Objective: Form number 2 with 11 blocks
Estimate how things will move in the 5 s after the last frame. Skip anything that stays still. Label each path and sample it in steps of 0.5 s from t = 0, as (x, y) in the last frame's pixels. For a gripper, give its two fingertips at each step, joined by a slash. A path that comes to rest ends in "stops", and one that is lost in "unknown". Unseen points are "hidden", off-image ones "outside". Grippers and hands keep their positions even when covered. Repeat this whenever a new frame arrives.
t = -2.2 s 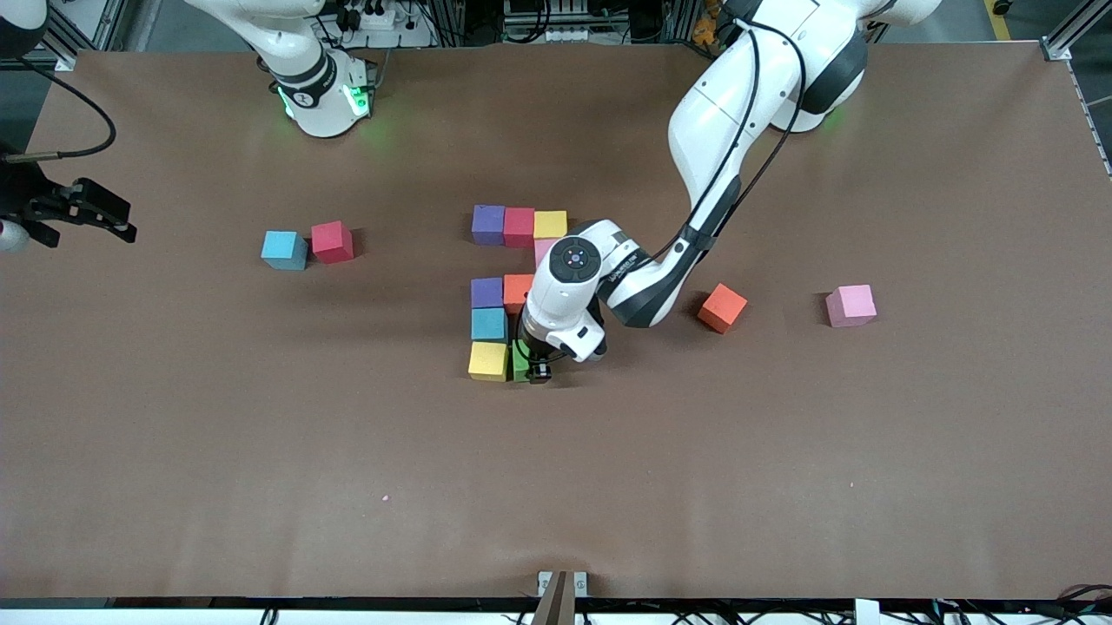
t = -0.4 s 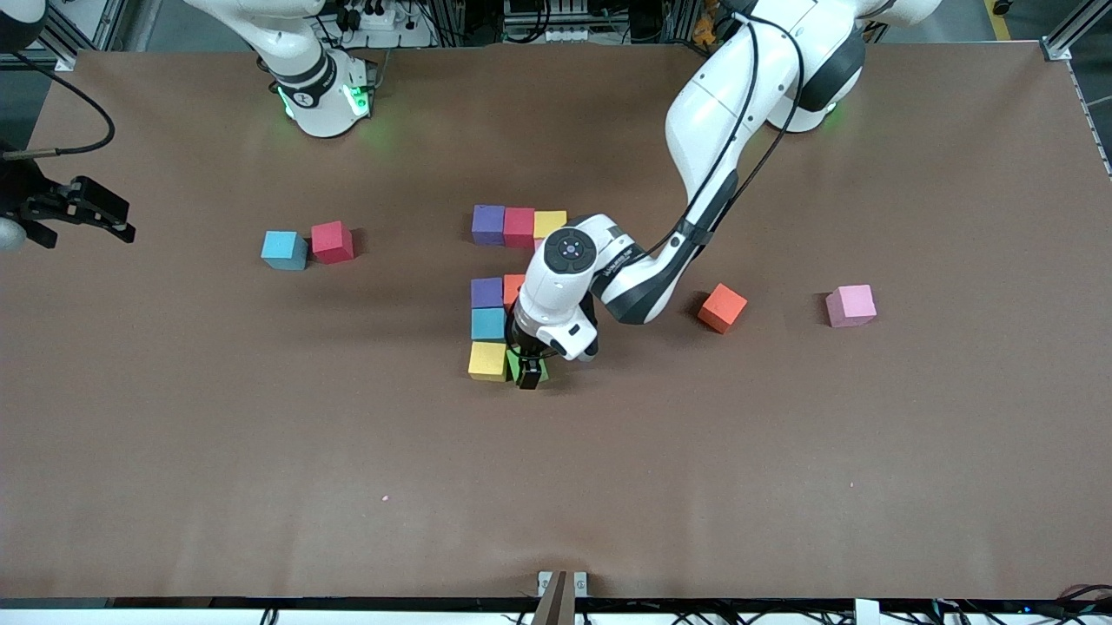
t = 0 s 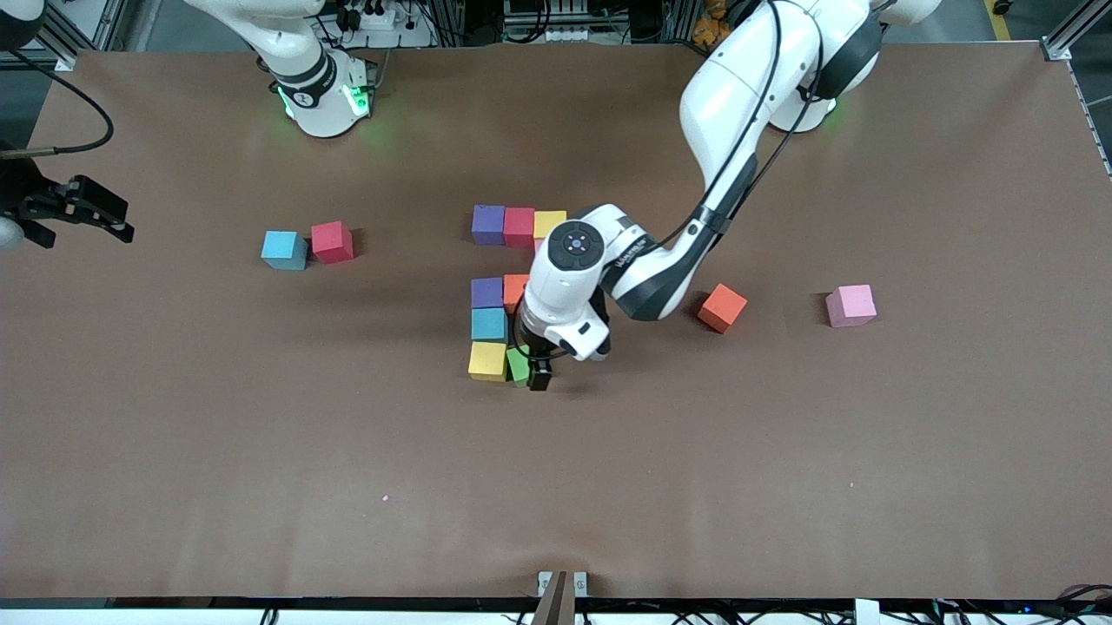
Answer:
orange block: (723, 307) hidden hidden hidden (723, 307) (723, 307) (723, 308) (718, 312) (698, 334) (651, 358) (610, 363)
robot's left gripper: (530, 383)/(527, 339) (597, 397)/(595, 347) (655, 358)/(666, 310) (706, 318)/(728, 277) (718, 323)/(739, 286) (717, 332)/(737, 295) (716, 333)/(737, 297) (720, 330)/(734, 306) (703, 351)/(714, 327) (655, 376)/(662, 350) (616, 380)/(620, 353)

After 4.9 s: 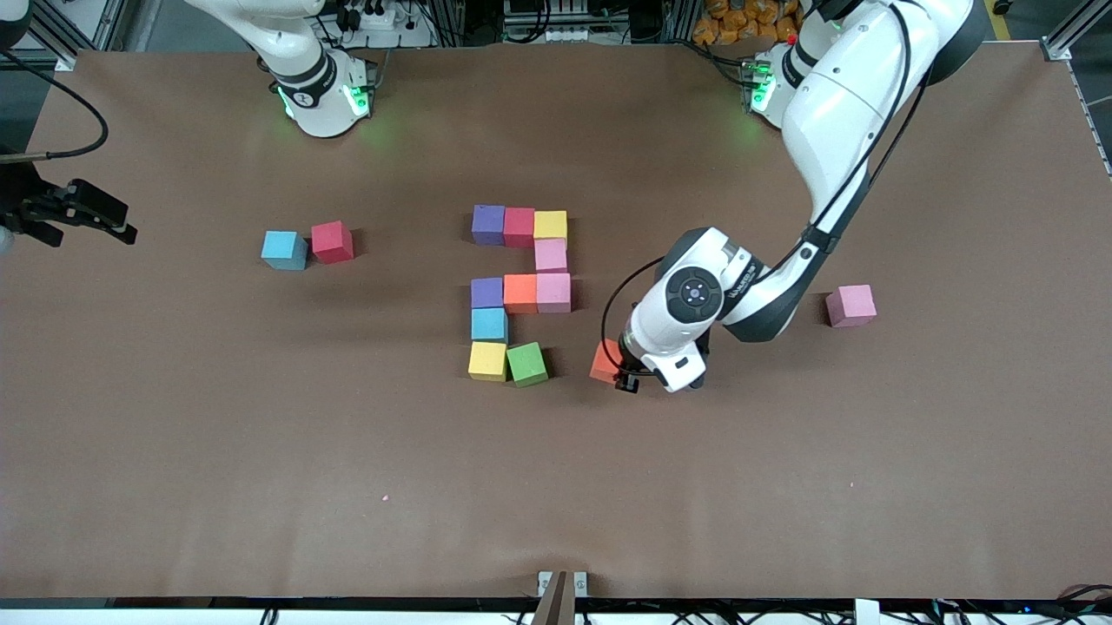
orange block: (612, 363) (594, 367) (576, 371) (566, 373) (564, 376) (560, 377) (555, 375) (554, 372) (556, 365) stops
robot's left gripper: (619, 379)/(623, 353) (596, 390)/(598, 363) (581, 391)/(583, 364) (574, 387)/(575, 361) (572, 389)/(572, 362) (573, 394)/(572, 368) (565, 390)/(564, 364) (565, 388)/(563, 362) (565, 381)/(564, 355) (567, 375)/(565, 349) (570, 375)/(568, 342)

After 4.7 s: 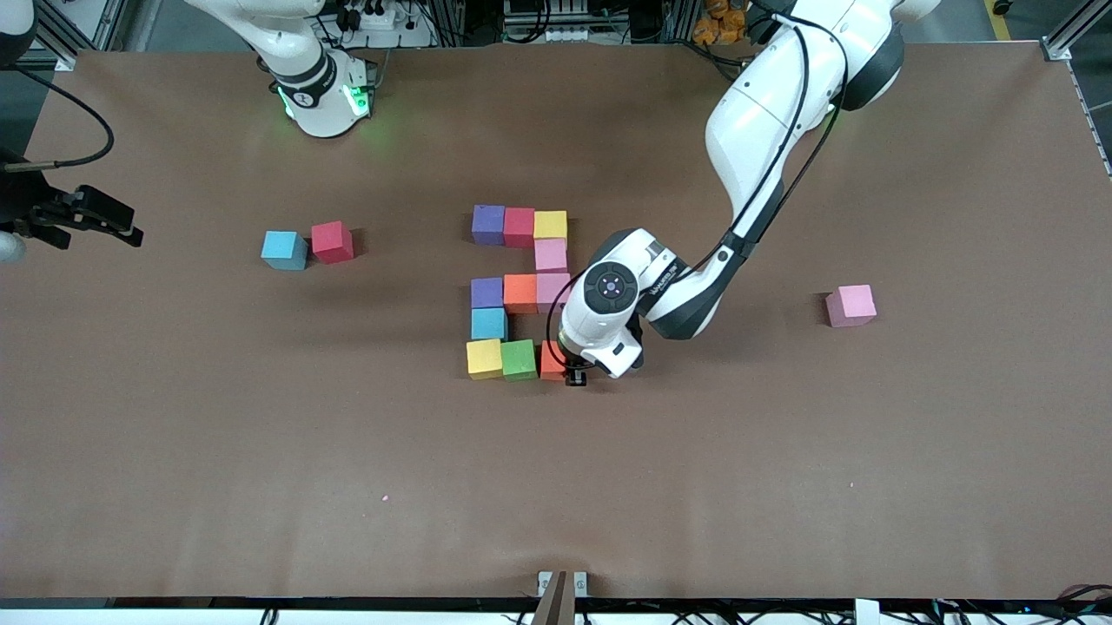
robot's left gripper: (567, 375)/(565, 349) (573, 375)/(570, 332) (573, 375)/(570, 330) (607, 383)/(602, 333) (703, 400)/(702, 343) (817, 387)/(830, 328) (831, 309)/(863, 259) (848, 272)/(896, 236) (880, 251)/(946, 232) (914, 224)/(990, 216) (914, 223)/(990, 219)
robot's right gripper: (72, 243)/(139, 241) (72, 243)/(139, 241) (73, 244)/(140, 242) (73, 244)/(139, 242) (69, 245)/(136, 243) (69, 248)/(136, 246) (27, 241)/(99, 240) (26, 236)/(96, 236) (18, 235)/(90, 235) (24, 236)/(95, 235) (33, 239)/(101, 237)

